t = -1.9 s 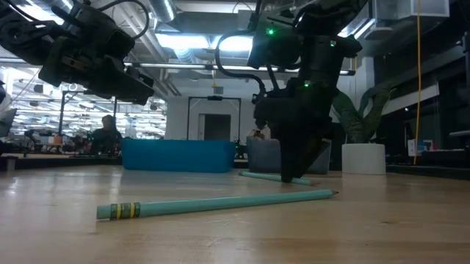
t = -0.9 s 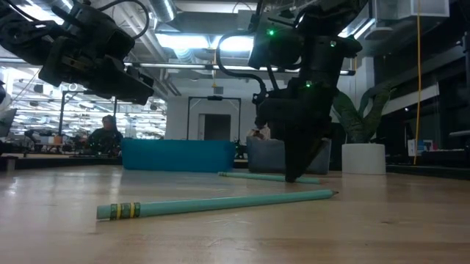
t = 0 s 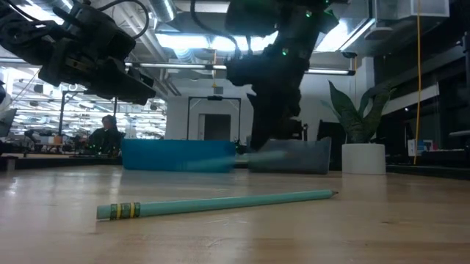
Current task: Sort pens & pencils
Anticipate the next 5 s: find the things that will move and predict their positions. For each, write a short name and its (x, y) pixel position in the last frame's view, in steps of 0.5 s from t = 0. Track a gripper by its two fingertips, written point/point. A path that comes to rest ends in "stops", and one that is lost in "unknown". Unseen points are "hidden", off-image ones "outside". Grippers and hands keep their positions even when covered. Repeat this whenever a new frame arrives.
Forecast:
mint green pencil: (238, 160) (224, 173) (211, 183) (204, 184) (204, 184) (203, 184) (197, 183) (192, 183) (187, 183) (195, 181) (195, 181)
robot's right gripper: (253, 152)/(253, 152) (250, 149)/(250, 149) (222, 169)/(228, 173) (211, 185)/(220, 189) (222, 204)/(230, 207) (227, 209)/(234, 210) (234, 210)/(239, 209) (240, 211)/(242, 209) stops

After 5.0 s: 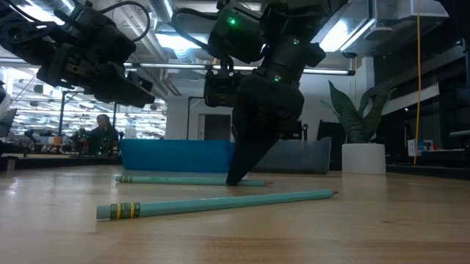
mint green pencil: (195, 181) (194, 181) (190, 181) (189, 181) (189, 181) (185, 173) (182, 177) stops
robot's left gripper: (154, 100)/(152, 99) (153, 100)/(152, 99) (153, 100)/(152, 99) (152, 102)/(151, 102) (152, 102)/(151, 102) (153, 102)/(150, 101) (152, 102)/(151, 101) (157, 106)/(155, 105) (166, 99)/(163, 98) (178, 141)/(175, 140) (163, 175)/(161, 176)
robot's right gripper: (241, 211)/(241, 211) (234, 200)/(233, 200) (227, 186)/(227, 186) (226, 184)/(226, 184) (228, 184)/(228, 184) (219, 170)/(219, 170) (214, 156)/(214, 156) (222, 132)/(222, 132) (239, 80)/(240, 80) (276, 79)/(276, 80) (286, 102)/(287, 102)

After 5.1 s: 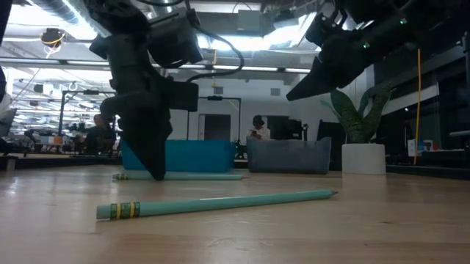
mint green pencil: (181, 177) (181, 177) (183, 177) (184, 172) (186, 155) (185, 132) (181, 111) (178, 98) (178, 116) (178, 133) hidden
robot's left gripper: (162, 180)/(160, 180) (154, 186)/(152, 187) (152, 187)/(151, 187) (158, 179)/(157, 179) (168, 156)/(167, 156) (176, 115)/(175, 115) (171, 96)/(171, 96) (170, 102)/(170, 102) (167, 126)/(167, 126) (164, 136)/(164, 136) (166, 151)/(166, 151)

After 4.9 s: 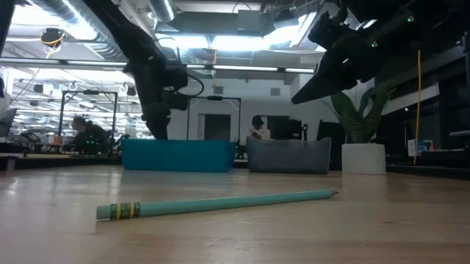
robot's left gripper: (165, 148)/(165, 148) (167, 150)/(168, 150) (174, 141)/(174, 141) (190, 106)/(189, 105) (202, 81)/(201, 78) (214, 100)/(214, 99) (209, 85)/(209, 82) (205, 132)/(204, 130) (241, 111)/(241, 107) (245, 148)/(247, 146) (228, 164)/(233, 162)
robot's right gripper: (292, 106)/(291, 106) (294, 109)/(294, 109) (297, 112)/(296, 113) (298, 114)/(298, 114) (303, 117)/(302, 117) (308, 116)/(307, 116) (313, 116)/(312, 117) (314, 114)/(312, 115) (316, 116)/(314, 116) (325, 112)/(322, 113) (325, 112)/(322, 113)

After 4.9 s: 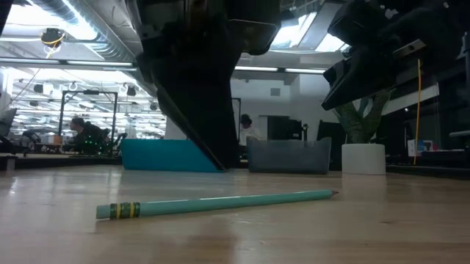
mint green pencil: (217, 203) (224, 204) (231, 205) (234, 205) (234, 205) (237, 203) (245, 203) (254, 203) (235, 168) (217, 132) (211, 176)
robot's left gripper: (228, 164)/(232, 162) (226, 180)/(232, 177) (209, 216)/(213, 217) (196, 237)/(199, 240) (193, 246)/(195, 251) (184, 249)/(184, 252) (194, 244)/(194, 245) (209, 223)/(209, 223) (189, 190)/(189, 190) (189, 135)/(189, 135) (188, 91)/(188, 91)
robot's right gripper: (325, 112)/(322, 112) (325, 112)/(322, 113) (325, 112)/(323, 113) (325, 112)/(323, 113) (325, 111)/(323, 112) (325, 110)/(322, 111) (325, 110)/(323, 111) (327, 112)/(324, 113) (328, 114)/(325, 114) (331, 117)/(328, 118) (333, 120)/(330, 120)

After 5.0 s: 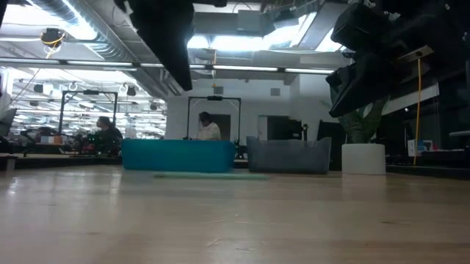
mint green pencil: (211, 176) (216, 171) (215, 171) (216, 171) (216, 171) (216, 171) (220, 171) stops
robot's left gripper: (188, 91)/(188, 91) (174, 122)/(173, 122) (195, 125)/(195, 125) (196, 153)/(196, 156) (202, 156)/(203, 159) (200, 170)/(200, 173) (198, 179)/(198, 182) (199, 175)/(198, 177) (199, 173)/(197, 175) (220, 96)/(220, 96) (179, 90)/(179, 90)
robot's right gripper: (333, 120)/(330, 120) (333, 120)/(330, 120) (325, 128)/(322, 128) (329, 136)/(326, 136) (333, 140)/(330, 140) (336, 143)/(333, 143) (337, 144)/(334, 144) (340, 147)/(337, 147) (336, 144)/(333, 144) (281, 111)/(280, 111) (237, 148)/(237, 147)

